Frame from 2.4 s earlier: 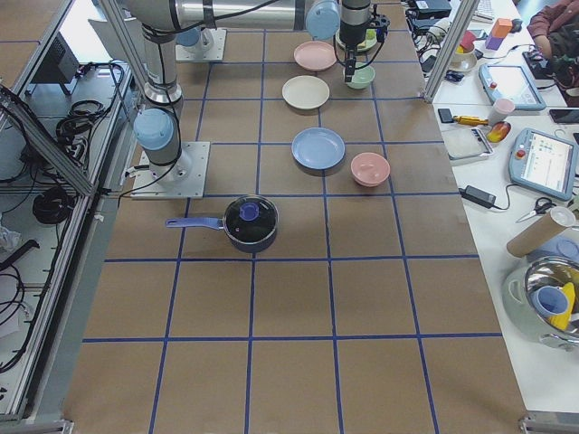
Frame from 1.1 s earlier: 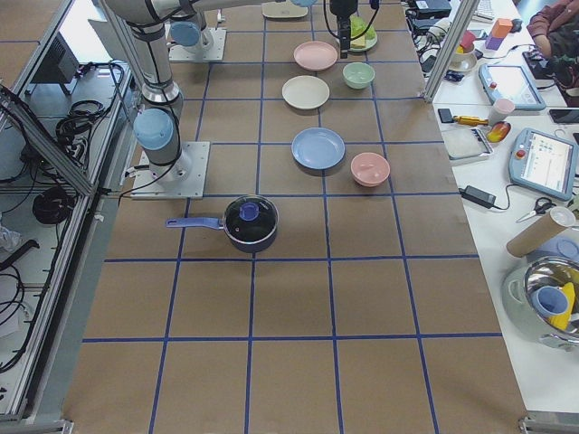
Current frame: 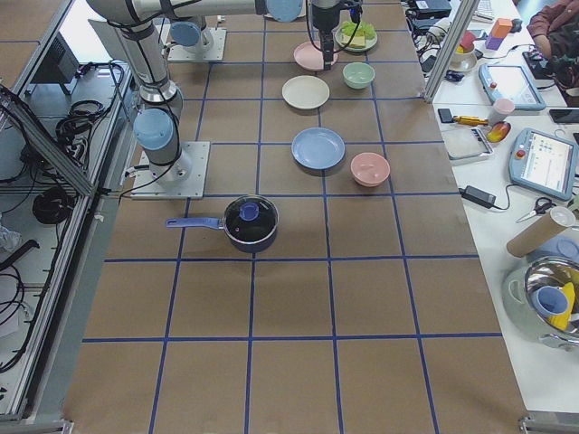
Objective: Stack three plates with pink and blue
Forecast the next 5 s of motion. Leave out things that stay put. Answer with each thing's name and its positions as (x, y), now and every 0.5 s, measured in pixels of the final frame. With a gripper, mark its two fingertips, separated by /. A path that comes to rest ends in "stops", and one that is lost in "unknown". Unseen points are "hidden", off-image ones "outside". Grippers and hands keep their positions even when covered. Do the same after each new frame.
robot's left gripper: outside outside outside (313, 0)/(320, 12) (316, 25)/(324, 36) (318, 43)/(326, 54) (318, 58)/(323, 68) (320, 66)/(322, 71) (322, 64)/(322, 65) (318, 55)/(318, 56) (314, 61)/(314, 61)
robot's right gripper: (325, 52)/(327, 69) (323, 52)/(325, 70) (321, 50)/(324, 68) (319, 50)/(322, 68) (322, 47)/(325, 65) (322, 47)/(327, 64) (319, 56)/(323, 75) (327, 85)/(332, 104) (338, 108)/(341, 128) (334, 125)/(336, 145) (331, 135)/(334, 154)

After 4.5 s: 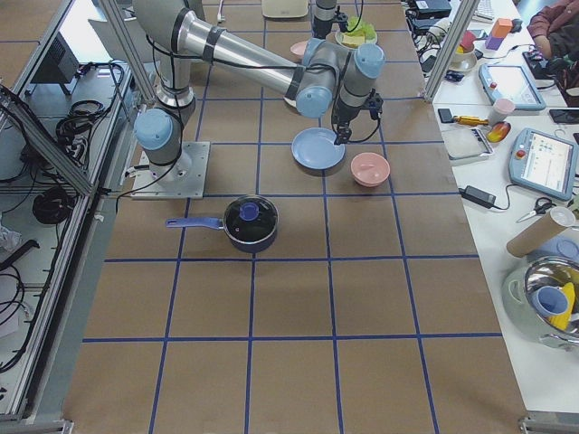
pink plate: (313, 52) (309, 52) (307, 63) (306, 76) (305, 84) (305, 87) stops
robot's left gripper: (318, 56)/(318, 57) (314, 59)/(314, 60) (309, 77)/(309, 78) (308, 92)/(308, 93) (305, 95)/(305, 96) (304, 97)/(304, 98) (308, 86)/(308, 97) (322, 45)/(325, 60) outside/(332, 4) outside outside
robot's right gripper: (334, 124)/(336, 143) (331, 135)/(334, 154) (334, 143)/(338, 161) (332, 151)/(336, 168) (330, 157)/(333, 174) (325, 159)/(327, 174) (323, 161)/(325, 174) stops

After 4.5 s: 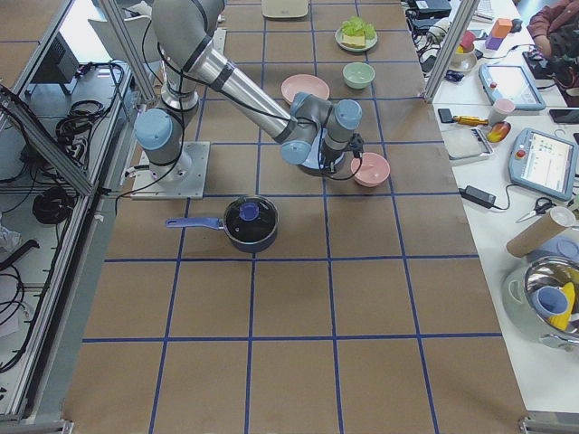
blue plate: (318, 148) (319, 148) (320, 148) (320, 147) (324, 138) (326, 122) (327, 102) (327, 82) (323, 83) (319, 84) (316, 83)
robot's right gripper: (322, 164)/(323, 173) (322, 165)/(323, 173) (322, 167)/(322, 171) (323, 168)/(323, 168) (324, 159)/(324, 160) (331, 141)/(331, 142) (330, 115)/(330, 116) (326, 99)/(326, 99) (323, 91)/(322, 92) (317, 96)/(317, 97) (313, 97)/(312, 97)

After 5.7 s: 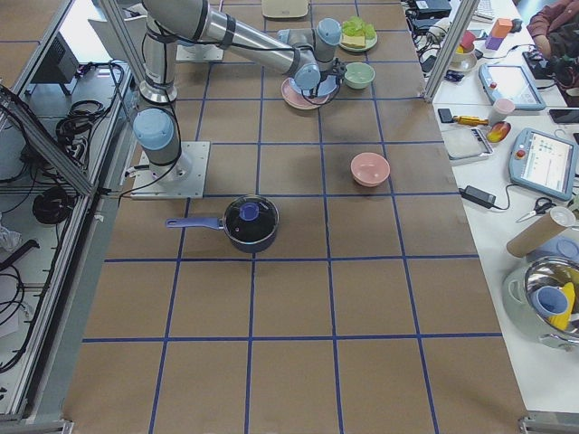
robot's right gripper: (311, 96)/(311, 97) (305, 98)/(305, 99) (304, 99)/(304, 100) (304, 100)/(304, 101) (307, 102)/(307, 102) (308, 102)/(308, 103) (306, 102)/(306, 102) (305, 103)/(304, 104) (308, 92)/(307, 104) (322, 74)/(321, 93) (336, 61)/(337, 79)

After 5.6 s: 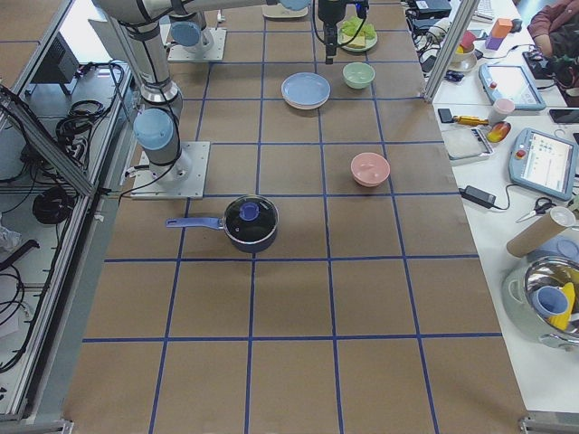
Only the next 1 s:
robot's right gripper: (328, 46)/(330, 64) (316, 41)/(319, 59) (303, 48)/(305, 66)

